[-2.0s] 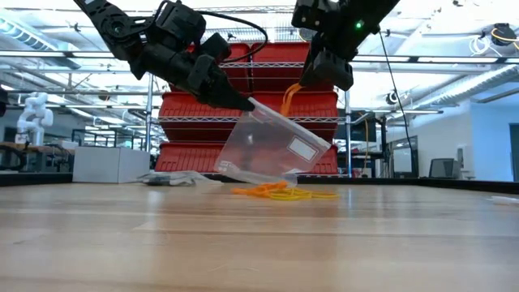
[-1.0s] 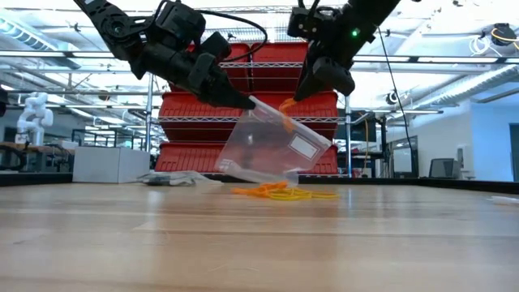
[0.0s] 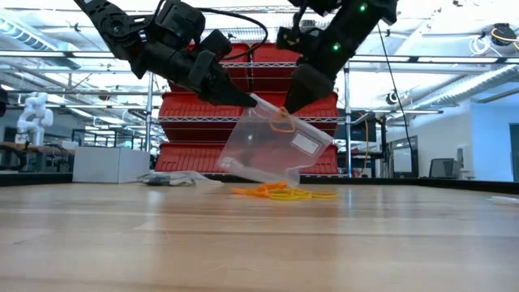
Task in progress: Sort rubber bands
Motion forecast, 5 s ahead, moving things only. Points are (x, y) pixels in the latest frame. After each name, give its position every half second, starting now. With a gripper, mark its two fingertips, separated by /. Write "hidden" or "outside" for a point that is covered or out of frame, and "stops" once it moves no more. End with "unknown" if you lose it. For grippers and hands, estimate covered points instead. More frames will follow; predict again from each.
clear zip bag: (272, 144) (271, 144) (270, 144) (270, 144) (270, 142) (268, 134) (267, 126) (274, 128) (287, 136) (271, 144) (261, 150)
orange rubber band: (282, 121) (283, 121) (284, 122) (284, 125) (284, 125) (279, 129) (274, 132) (280, 139) (294, 148) (280, 166) (270, 170)
robot's left gripper: (255, 104)/(255, 104) (256, 102)/(256, 102) (251, 106)/(251, 106) (250, 107)/(250, 107) (252, 101)/(252, 101) (252, 99)/(252, 99) (254, 84)/(254, 84) (254, 88)/(254, 88) (260, 105)/(260, 105) (255, 107)/(255, 107) (250, 114)/(250, 114)
robot's right gripper: (283, 113)/(284, 112) (277, 39)/(281, 44) (282, 133)/(285, 135) (301, 130)/(302, 130) (337, 127)/(341, 127) (324, 128)/(329, 128) (310, 99)/(310, 99) (314, 85)/(314, 85) (317, 95)/(317, 95) (319, 76)/(323, 82) (292, 156)/(293, 154)

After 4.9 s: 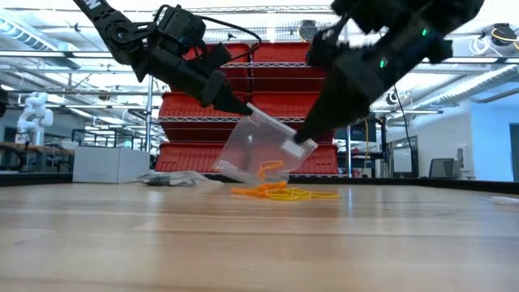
clear zip bag: (261, 150) (260, 151) (259, 151) (260, 151) (264, 148) (268, 140) (269, 136) (267, 138) (255, 139) (252, 118) (249, 97)
orange rubber band: (270, 170) (270, 171) (269, 172) (268, 173) (271, 171) (276, 163) (278, 158) (274, 161) (260, 163) (260, 142) (259, 121)
orange rubber band: (271, 187) (271, 186) (270, 168) (271, 102) (283, 101) (284, 104) (282, 115) (278, 131) (264, 149) (258, 127) (253, 106)
robot's left gripper: (251, 113)/(251, 113) (251, 114)/(251, 114) (250, 115)/(250, 115) (250, 116)/(250, 116) (252, 113)/(252, 113) (254, 100)/(254, 100) (254, 93)/(254, 93) (253, 96)/(253, 96) (242, 99)/(242, 99) (234, 96)/(234, 96) (215, 60)/(215, 60)
robot's right gripper: (294, 140)/(296, 142) (278, 179)/(278, 172) (274, 166)/(274, 166) (281, 78)/(281, 78) (288, 85)/(288, 85) (289, 88)/(289, 88) (287, 97)/(287, 97) (279, 85)/(282, 83) (257, 129)/(264, 131) (264, 143)/(272, 144) (287, 109)/(294, 114)

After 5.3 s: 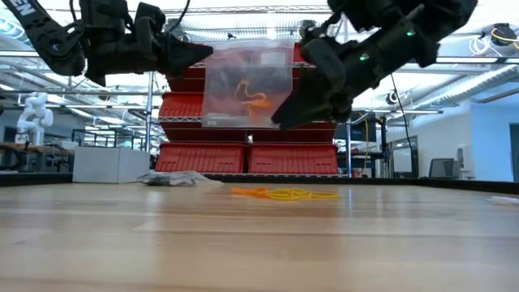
clear zip bag: (247, 84) (247, 87) (247, 87) (247, 87) (247, 87) (247, 87) (247, 87) (245, 90) (241, 94) (242, 98) (235, 120)
orange rubber band: (259, 108) (257, 111) (257, 112) (257, 112) (257, 112) (257, 112) (257, 112) (251, 115) (243, 119) (244, 125) (235, 146)
orange rubber band: (250, 92) (245, 107) (243, 110) (242, 110) (242, 110) (242, 110) (241, 111) (236, 113) (231, 115) (234, 121) (226, 142)
orange rubber band: (251, 191) (251, 191) (253, 191) (244, 122) (237, 48) (237, 29) (240, 37) (244, 53) (247, 73) (242, 106) (234, 143)
robot's left gripper: (213, 51)/(213, 51) (214, 53)/(214, 53) (214, 53)/(214, 53) (214, 53)/(214, 53) (214, 52)/(214, 52) (214, 53)/(214, 53) (214, 53)/(214, 53) (214, 53)/(214, 53) (214, 53)/(214, 53) (214, 55)/(214, 55) (215, 76)/(215, 76)
robot's right gripper: (273, 120)/(281, 127) (234, 173)/(247, 170) (236, 194)/(239, 193) (221, 114)/(221, 114) (227, 13)/(227, 13) (231, 15)/(231, 15) (232, 13)/(232, 13) (237, 36)/(237, 36) (238, 49)/(240, 48) (235, 45)/(244, 40) (287, 107)/(287, 106)

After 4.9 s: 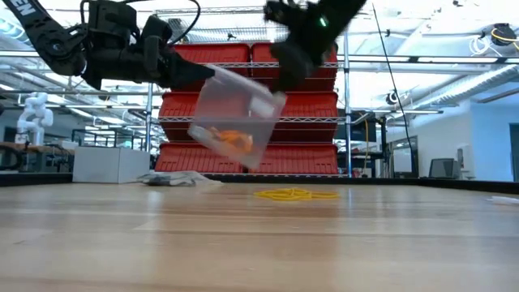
clear zip bag: (236, 115) (232, 137) (240, 143) (257, 157) (257, 152) (263, 153) (270, 155) (272, 152) (271, 151) (271, 144) (270, 138)
orange rubber band: (237, 140) (232, 163) (239, 170) (252, 179) (256, 175) (262, 176) (268, 178) (271, 178) (268, 177) (268, 170) (268, 163)
orange rubber band: (226, 136) (225, 160) (230, 168) (242, 179) (247, 175) (253, 177) (258, 179) (261, 179) (259, 178) (262, 171) (265, 165)
orange rubber band: (235, 138) (231, 160) (238, 167) (252, 177) (256, 173) (262, 174) (267, 176) (269, 176) (267, 175) (267, 168) (268, 160)
robot's left gripper: (214, 73)/(214, 73) (213, 101)/(213, 101) (223, 97)/(223, 97) (249, 125)/(249, 125) (250, 112)/(250, 112) (257, 121)/(257, 121) (267, 114)/(267, 114) (268, 114)/(268, 114) (269, 112)/(269, 112) (282, 116)/(283, 117) (280, 89)/(286, 87)
robot's right gripper: (274, 90)/(275, 89) (307, 139)/(307, 139) (291, 135)/(291, 135) (283, 135)/(283, 135) (298, 132)/(298, 132) (289, 108)/(291, 118) (292, 119)/(297, 139) (290, 111)/(294, 131) (292, 120)/(295, 134) (293, 128)/(293, 128) (287, 114)/(287, 114)

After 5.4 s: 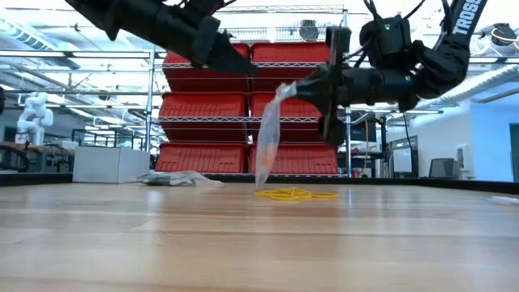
clear zip bag: (270, 132) (261, 124) (245, 126) (255, 130) (251, 125) (260, 131) (260, 128) (238, 134) (239, 133) (242, 131) (244, 129)
orange rubber band: (268, 157) (252, 152) (224, 152) (230, 153) (218, 144) (234, 140) (239, 138) (221, 146) (221, 148) (225, 146) (230, 144)
orange rubber band: (268, 160) (251, 154) (224, 157) (230, 157) (225, 152) (248, 152) (251, 151) (229, 155) (229, 157) (230, 155) (232, 153)
orange rubber band: (268, 154) (252, 149) (224, 150) (229, 151) (217, 140) (233, 138) (238, 136) (220, 144) (221, 146) (225, 144) (230, 142)
robot's left gripper: (253, 71)/(257, 71) (249, 82)/(244, 73) (246, 92)/(237, 79) (248, 85)/(240, 76) (247, 69)/(246, 69) (253, 83)/(252, 83) (254, 84)/(254, 84) (239, 91)/(239, 91) (240, 91)/(240, 91) (242, 88)/(242, 88) (244, 83)/(244, 83)
robot's right gripper: (280, 92)/(280, 92) (265, 79)/(265, 79) (258, 85)/(258, 85) (268, 90)/(268, 90) (271, 91)/(271, 91) (293, 72)/(293, 75) (297, 78)/(298, 78) (271, 90)/(272, 90) (248, 70)/(252, 72) (248, 79)/(251, 79) (248, 78)/(250, 78)

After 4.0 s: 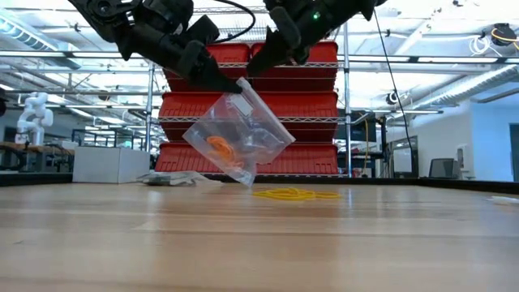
clear zip bag: (239, 133) (242, 131) (244, 129) (239, 127) (238, 121) (239, 117) (241, 116) (249, 131) (259, 149) (266, 163) (268, 172)
orange rubber band: (221, 148) (225, 146) (230, 144) (224, 140) (223, 134) (226, 132) (230, 134) (242, 146) (255, 160) (264, 171) (268, 177)
orange rubber band: (229, 157) (230, 155) (232, 153) (227, 149) (225, 143) (226, 140) (228, 141) (241, 152) (257, 165) (268, 175) (272, 179)
orange rubber band: (221, 146) (225, 144) (230, 142) (224, 138) (223, 132) (226, 130) (230, 133) (241, 144) (254, 158) (262, 169) (266, 175)
robot's left gripper: (240, 91)/(240, 91) (242, 88)/(242, 88) (244, 83)/(244, 83) (243, 79)/(243, 79) (243, 76)/(243, 76) (241, 70)/(241, 70) (241, 70)/(241, 70) (241, 74)/(241, 74) (265, 108)/(265, 108) (252, 134)/(256, 133) (233, 121)/(238, 121)
robot's right gripper: (248, 70)/(252, 72) (248, 79)/(251, 79) (248, 78)/(250, 78) (252, 82)/(252, 82) (267, 98)/(267, 98) (288, 114)/(288, 114) (298, 121)/(299, 120) (305, 115)/(309, 111) (342, 91)/(342, 91) (330, 88)/(330, 88) (345, 144)/(345, 144)

